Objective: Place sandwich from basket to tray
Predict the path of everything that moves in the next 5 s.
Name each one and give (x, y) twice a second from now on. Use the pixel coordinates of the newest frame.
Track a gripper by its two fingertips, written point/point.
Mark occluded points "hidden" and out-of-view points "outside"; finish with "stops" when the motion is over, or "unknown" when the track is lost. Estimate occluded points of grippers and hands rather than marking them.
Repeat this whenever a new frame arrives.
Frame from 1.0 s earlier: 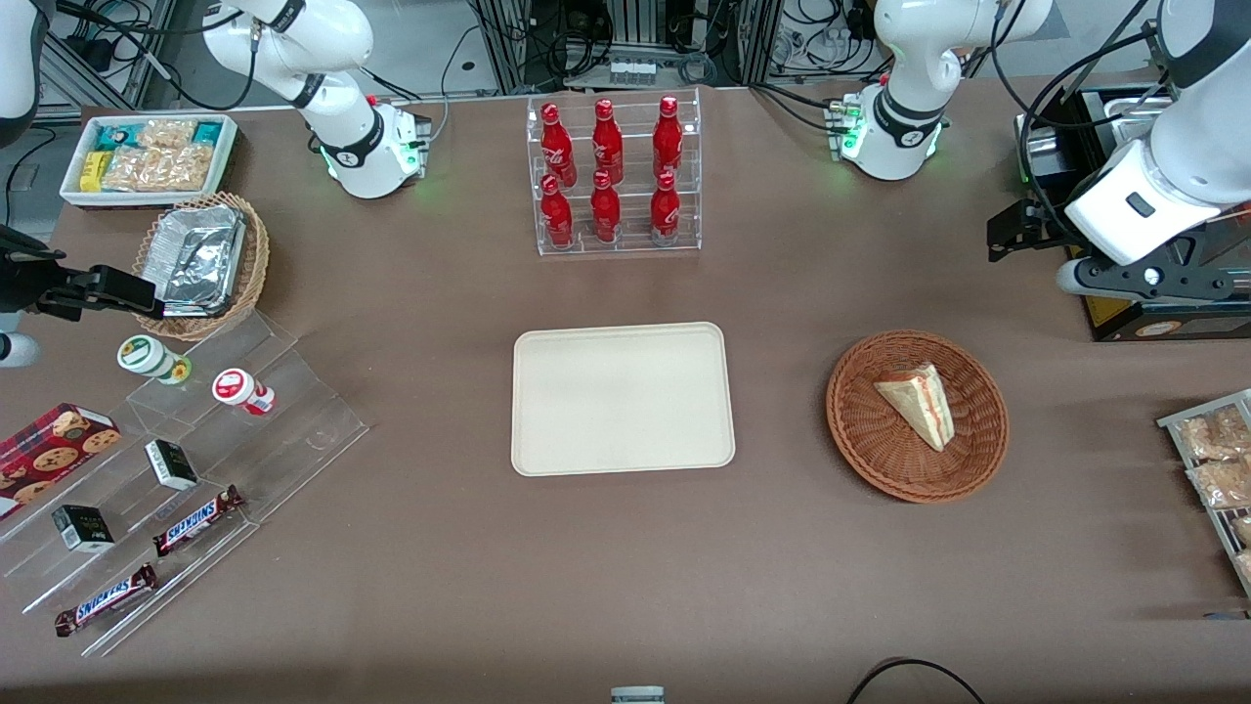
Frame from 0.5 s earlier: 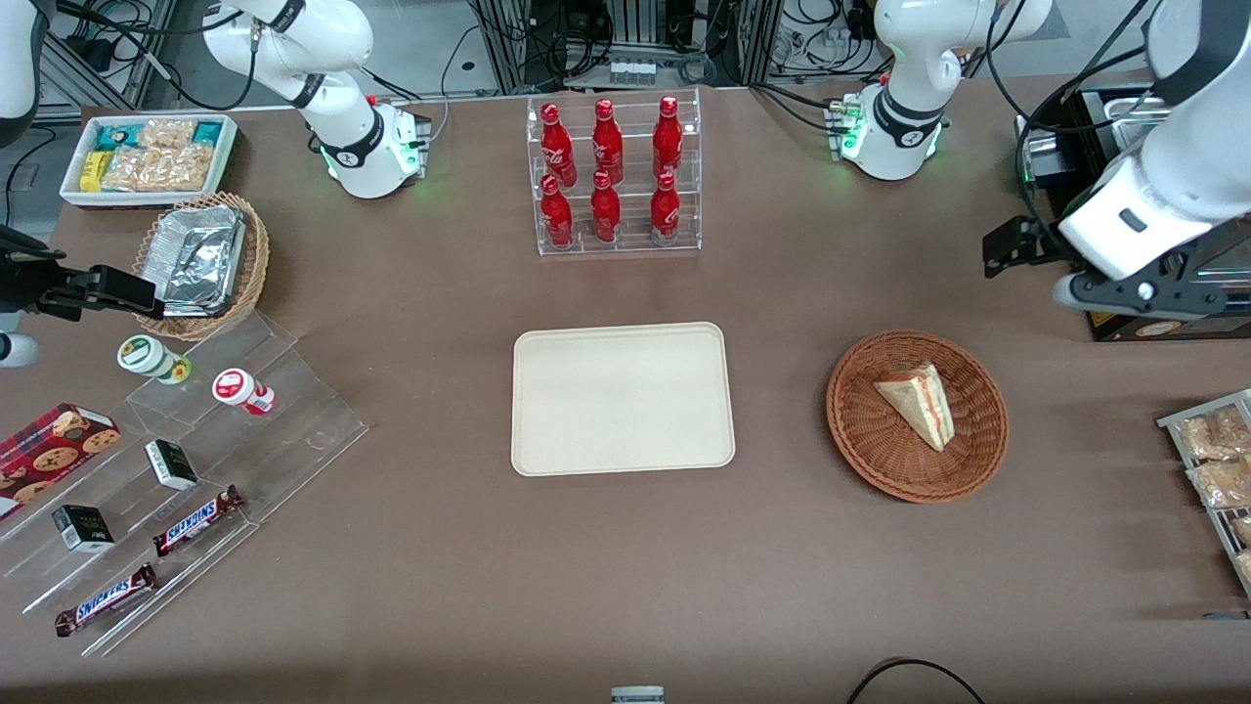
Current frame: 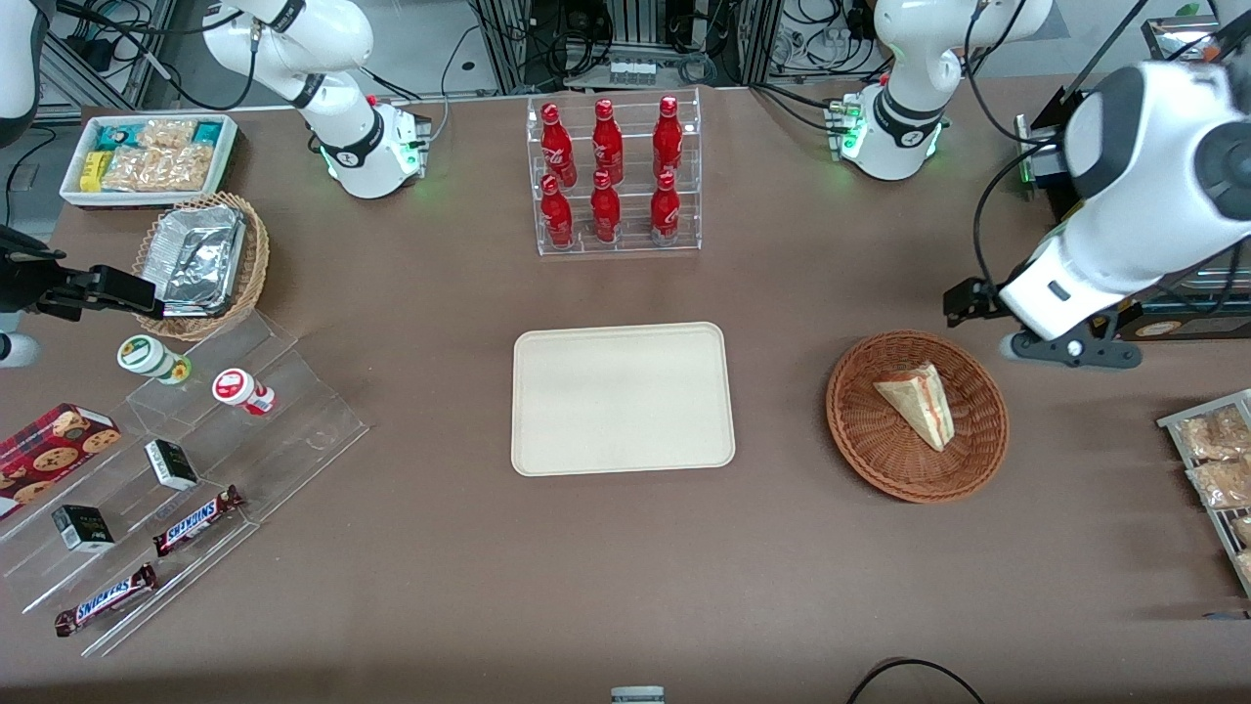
triangular sandwich: (919, 405) (919, 405) (919, 405) (919, 405) (919, 405) (919, 405) (918, 405) (875, 406) (833, 406) (778, 406) (676, 400)
gripper: (951, 323)/(1021, 330) (921, 358)/(983, 364) (912, 376)/(968, 367) (911, 396)/(953, 367) (905, 394)/(946, 365) (899, 395)/(940, 366) (905, 397)/(937, 374) (916, 390)/(928, 380) (884, 382)/(894, 378) (773, 376)/(783, 374) (675, 373)/(685, 371)

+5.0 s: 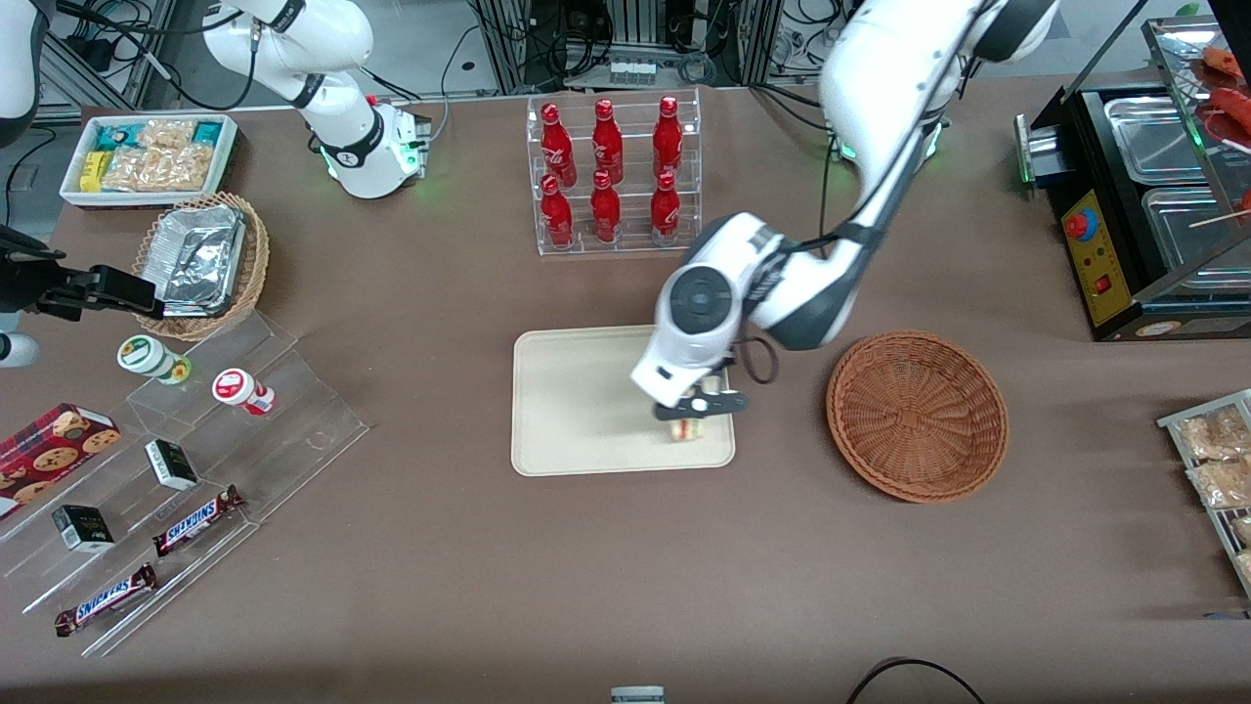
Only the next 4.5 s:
triangular sandwich: (680, 401) (625, 391) stops
gripper: (682, 374)/(692, 373) (620, 366)/(630, 365) (621, 370)/(630, 368) (623, 373)/(634, 370) (598, 380)/(643, 369) (604, 373)/(660, 360) (668, 388)/(728, 375) (762, 389)/(827, 384) (852, 368)/(920, 370) (953, 316)/(1025, 326)

